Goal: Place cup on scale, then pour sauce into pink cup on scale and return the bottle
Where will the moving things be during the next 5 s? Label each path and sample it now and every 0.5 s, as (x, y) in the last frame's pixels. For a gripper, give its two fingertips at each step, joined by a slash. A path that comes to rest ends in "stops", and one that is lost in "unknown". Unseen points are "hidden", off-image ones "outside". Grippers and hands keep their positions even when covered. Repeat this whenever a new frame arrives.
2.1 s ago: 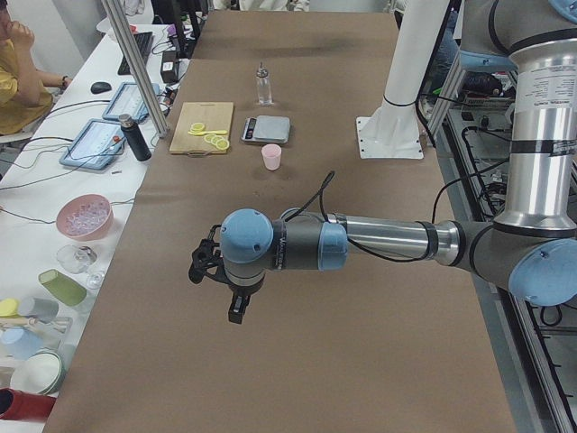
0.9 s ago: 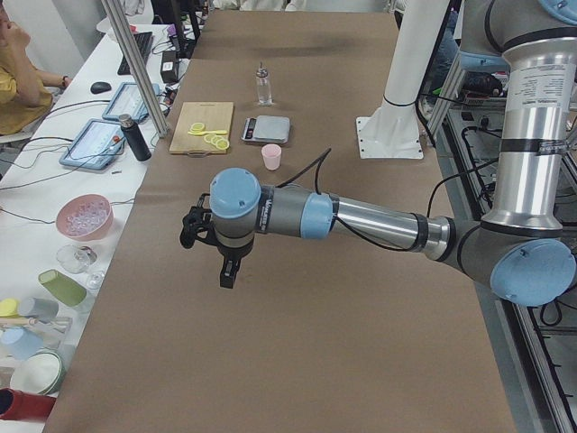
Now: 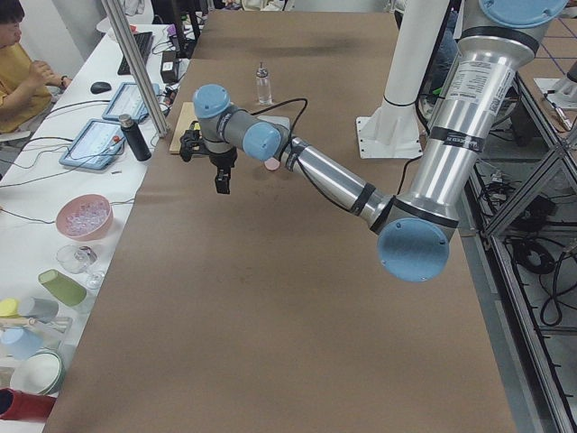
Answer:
robot's left gripper: (226, 194)/(231, 170) (246, 164)/(248, 143) (256, 154)/(258, 136) (258, 163)/(261, 145) (260, 168)/(263, 150) (261, 166)/(264, 148) (262, 164)/(264, 147) (262, 165)/(264, 147) (265, 168)/(267, 150) (268, 170)/(271, 154) (269, 168)/(271, 159)
robot's right gripper: (281, 1)/outside (278, 11)/(274, 5) (274, 23)/(267, 18) (273, 34)/(263, 30) (274, 46)/(263, 42) (275, 52)/(263, 47) (274, 56)/(261, 51) (272, 69)/(259, 64) (270, 76)/(257, 70) stops

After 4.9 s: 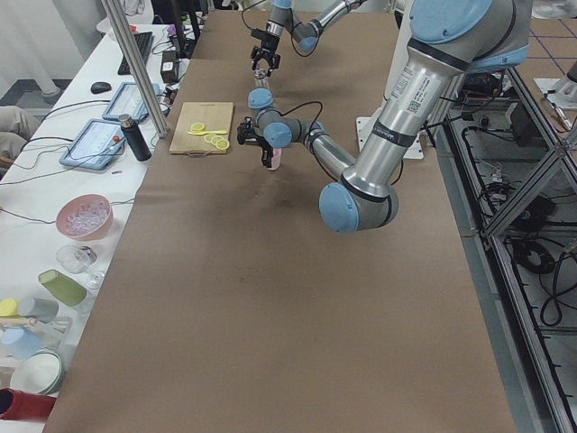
pink cup: (271, 157) (271, 157) (271, 154) (271, 145) (271, 136) (273, 130) (276, 124) (278, 121) stops
robot's left gripper: (269, 168)/(271, 159) (270, 168)/(271, 159) (271, 165)/(271, 161) (271, 158)/(271, 157) (270, 144)/(270, 143) (273, 135)/(273, 135) (276, 130)/(276, 130) (277, 128)/(277, 127) stops
robot's right gripper: (267, 78)/(254, 71) (270, 79)/(257, 73) (274, 83)/(260, 78) (276, 85)/(262, 80) (275, 88)/(261, 82) (274, 88)/(260, 82) (270, 88)/(256, 81) (268, 89)/(255, 82) (267, 90)/(255, 83) stops

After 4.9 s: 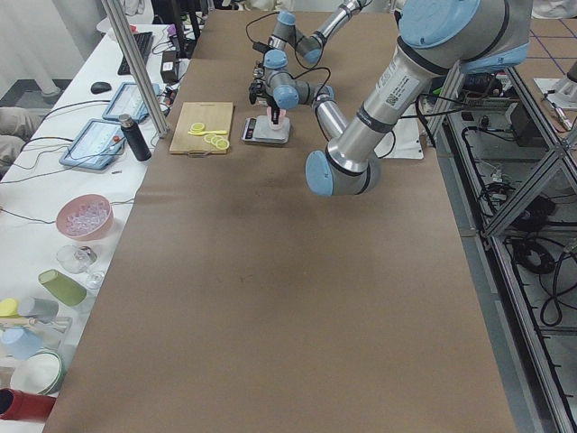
clear glass sauce bottle: (262, 87) (260, 85) (259, 83) (257, 81) (256, 79) hidden hidden hidden (249, 71) stops
robot's left gripper: (276, 124)/(276, 124) (275, 124)/(275, 123) (272, 122)/(272, 122) (268, 125)/(269, 115) (264, 122)/(265, 106) (258, 124)/(260, 105) (244, 136)/(249, 118) (233, 156)/(240, 137) (232, 167)/(239, 148) (232, 176)/(240, 157) (229, 198)/(238, 177)
robot's right gripper: (264, 91)/(256, 86) (261, 91)/(254, 87) (260, 91)/(253, 87) (260, 91)/(253, 87) (261, 87)/(254, 82) (258, 83)/(250, 77) (254, 79)/(246, 71) (253, 79)/(244, 69) stops

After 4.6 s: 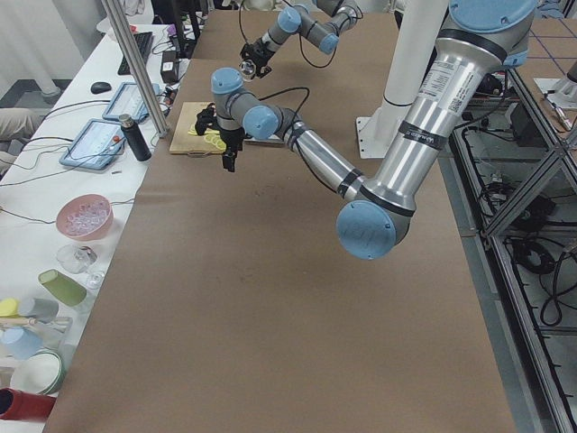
robot's left gripper: (232, 179)/(240, 159) (229, 201)/(238, 179) (228, 212)/(238, 190) (229, 218)/(239, 195) (228, 234)/(237, 210) (223, 254)/(233, 228) (227, 266)/(237, 240) (227, 268)/(237, 241) (228, 266)/(238, 240) (228, 264)/(238, 238) (227, 260)/(237, 233)

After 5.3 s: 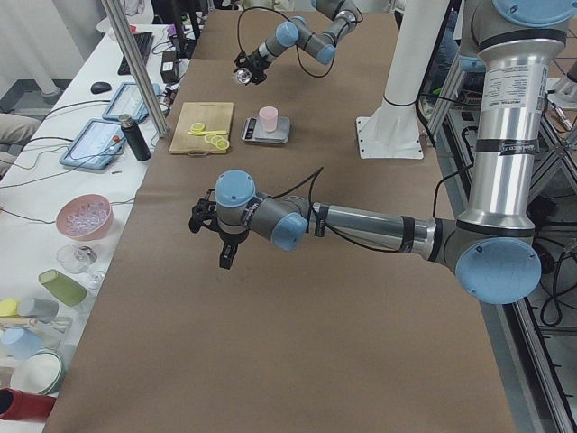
clear glass sauce bottle: (242, 76) (240, 71) (238, 66) (241, 63) (246, 61) (251, 59) (255, 56) stops
robot's left gripper: (228, 263)/(238, 236) (233, 274)/(243, 246) (236, 278)/(246, 249) stops
robot's right gripper: (245, 84)/(235, 73) (241, 82)/(231, 71) (241, 74)/(231, 64) (242, 67)/(235, 59) (246, 66)/(241, 59) (251, 63)/(246, 56) (258, 59)/(253, 53) stops

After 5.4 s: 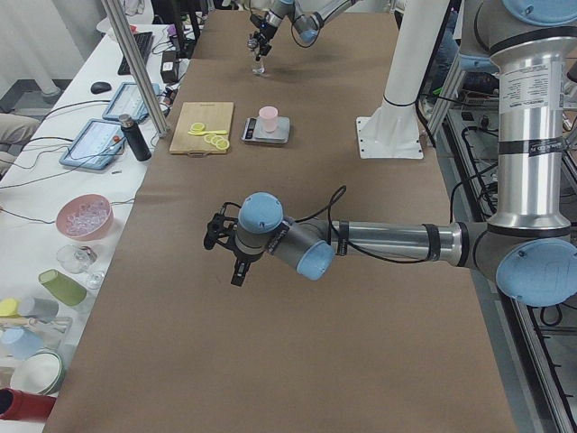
robot's left gripper: (237, 278)/(248, 249) (237, 278)/(248, 249) (237, 278)/(248, 249) (237, 278)/(247, 249) (237, 277)/(247, 249) (237, 277)/(247, 248) (237, 277)/(247, 249) (236, 280)/(246, 250) (235, 288)/(244, 256) (236, 311)/(246, 277) (238, 315)/(248, 281)
robot's right gripper: (256, 61)/(251, 54) (256, 61)/(251, 54) (257, 61)/(250, 52) (259, 60)/(252, 51) (264, 58)/(257, 49) (275, 52)/(269, 44) (287, 37)/(281, 29) (286, 21)/(282, 14) (279, 14)/(276, 7) (277, 10)/(276, 3) (277, 6)/outside

